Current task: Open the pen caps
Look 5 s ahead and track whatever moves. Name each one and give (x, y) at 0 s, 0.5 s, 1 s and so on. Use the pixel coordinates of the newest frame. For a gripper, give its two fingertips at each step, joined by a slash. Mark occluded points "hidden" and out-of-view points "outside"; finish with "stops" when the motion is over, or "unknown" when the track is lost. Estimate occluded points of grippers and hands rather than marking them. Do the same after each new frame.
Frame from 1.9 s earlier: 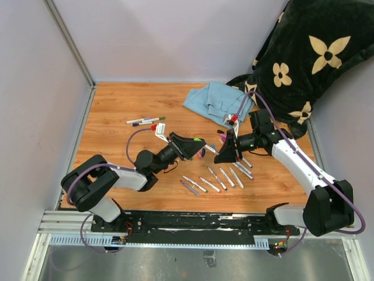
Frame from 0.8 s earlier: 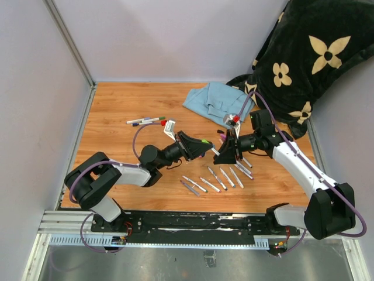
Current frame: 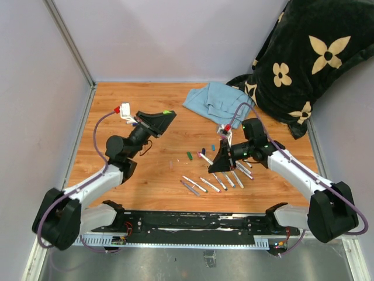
white pen with lime-green tip: (210, 162) (193, 177) (184, 188) (184, 192) stops
lime-green pen cap: (167, 112) hidden hidden hidden hidden hidden hidden hidden (167, 161) stops
robot's left gripper: (174, 112)/(175, 112) (157, 149)/(158, 149) (152, 162)/(152, 162) (152, 167)/(153, 166) (153, 166)/(154, 166) (155, 167)/(155, 167) (159, 171)/(159, 170) (163, 167)/(164, 166) (159, 168)/(163, 166) (157, 154)/(163, 152) (157, 147)/(165, 144)
robot's right gripper: (208, 170)/(208, 169) (193, 184)/(194, 183) (182, 194)/(183, 193) (185, 196)/(186, 195) (181, 195)/(184, 191) (181, 196)/(186, 188) (185, 184)/(188, 172) (201, 170)/(202, 158) (204, 167)/(205, 155) (207, 164)/(208, 152) (208, 162)/(210, 151)

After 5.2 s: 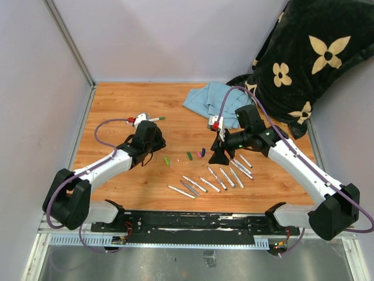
white marker with lavender tip: (137, 121) hidden (137, 121) (137, 121) (137, 121) (137, 121) (137, 121) (137, 121) (138, 122) (140, 125) (143, 127)
robot's left gripper: (156, 143)/(164, 140) (145, 121)/(152, 116) (136, 119)/(143, 114) (126, 123)/(132, 116) (124, 118)/(132, 113) (127, 111)/(139, 111) (131, 110)/(135, 110) (134, 116)/(135, 115) (135, 121)/(137, 121) (136, 126)/(138, 126) (140, 125)/(143, 125)

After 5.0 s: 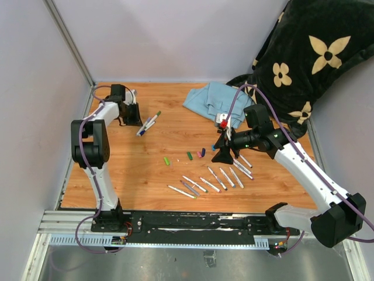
white marker with lavender tip: (143, 127) (143, 127) (141, 127) (138, 126) (136, 125) (132, 128) (137, 131) (160, 139) (179, 149) (187, 150) (193, 152)
lavender pen cap: (148, 120) (148, 120) (146, 119) hidden hidden hidden (136, 121) (158, 126) (176, 136) (182, 138) (189, 140)
robot's left gripper: (140, 125)/(143, 125) (139, 123)/(143, 123) (139, 128)/(143, 128) (136, 128)/(138, 128) (134, 128)/(136, 128) (131, 130)/(132, 130) (135, 131)/(136, 131) (163, 141)/(163, 141) (181, 151)/(181, 151) (187, 152)/(188, 152) (194, 154)/(194, 154)
robot's right gripper: (212, 160)/(214, 148) (212, 160)/(214, 148) (212, 160)/(214, 148) (212, 160)/(214, 148) (212, 161)/(213, 149) (215, 161)/(216, 148) (213, 163)/(214, 150) (209, 164)/(209, 153) (204, 162)/(206, 153) (201, 164)/(202, 156) (200, 165)/(201, 157)

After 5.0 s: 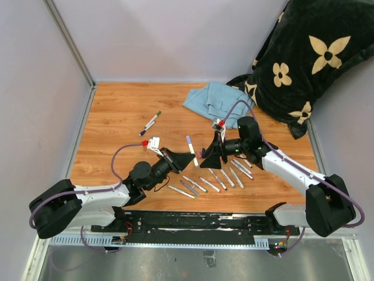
white marker with lavender tip: (193, 152) (199, 152) (200, 153) (202, 155) (203, 157) (204, 158) (205, 158) (203, 157) (202, 161) (206, 158) (205, 149)
lavender pen cap: (189, 140) (195, 139) (196, 141) (196, 143) (197, 145) (198, 146) (199, 146) (197, 144) (167, 108) hidden hidden
robot's left gripper: (194, 154)/(194, 154) (200, 154)/(200, 154) (195, 150)/(200, 152) (177, 140)/(186, 143) (186, 138)/(193, 142) (197, 141)/(200, 143) (200, 143)/(201, 143) (199, 143)/(200, 144) (169, 105)/(169, 105) (171, 130)/(171, 130) (180, 136)/(180, 136)
robot's right gripper: (200, 165)/(201, 157) (196, 165)/(197, 162) (196, 164)/(197, 163) (200, 167)/(200, 166) (201, 167)/(201, 166) (201, 167)/(201, 166) (201, 168)/(200, 162) (199, 161)/(199, 160) (198, 165)/(198, 164) (202, 160)/(202, 159) (206, 157)/(206, 156)

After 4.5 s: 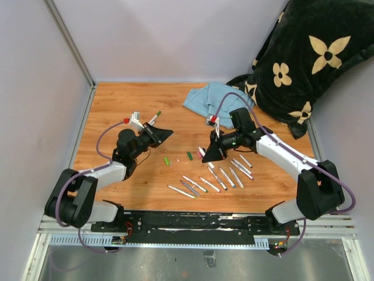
white marker with lavender tip: (206, 157) (205, 148) (203, 138) (202, 132) stops
robot's left gripper: (172, 131)/(172, 131) (180, 136)/(180, 135) (184, 128)/(184, 128) (184, 124)/(184, 123) (181, 124)/(185, 121) (173, 119)/(178, 116) (144, 127)/(160, 126) (134, 127)/(153, 127) (133, 123)/(150, 122) (145, 116)/(151, 116) (150, 117)/(155, 118)
robot's right gripper: (202, 160)/(203, 159) (206, 157)/(207, 156) (202, 142)/(202, 141) (201, 135)/(201, 135) (200, 135)/(202, 133) (201, 133)/(205, 130) (210, 134)/(214, 125) (213, 155)/(215, 139) stops

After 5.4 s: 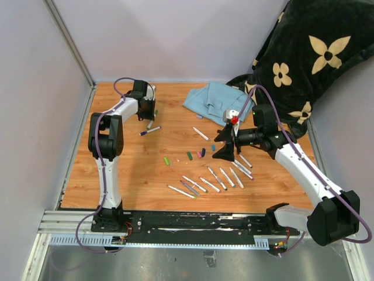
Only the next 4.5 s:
white marker with green cap: (153, 119) (150, 117) (149, 111) (154, 109) (175, 135) (182, 140) (190, 144) (196, 145) (196, 146) (197, 151)
robot's left gripper: (151, 119)/(154, 119) (146, 119)/(151, 119) (148, 118)/(150, 118) (154, 108)/(155, 108) (175, 135)/(176, 135) (185, 143)/(186, 143) (191, 145)/(192, 145) (198, 146)/(198, 146) (192, 140)/(196, 143) (196, 140)/(199, 142)
robot's right gripper: (213, 155)/(214, 141) (213, 155)/(214, 141) (212, 156)/(212, 142) (209, 154)/(211, 142) (206, 151)/(209, 142) (200, 157)/(203, 148) (197, 160)/(199, 152) (197, 156)/(197, 155) (197, 157)/(197, 156) (198, 161)/(198, 160)

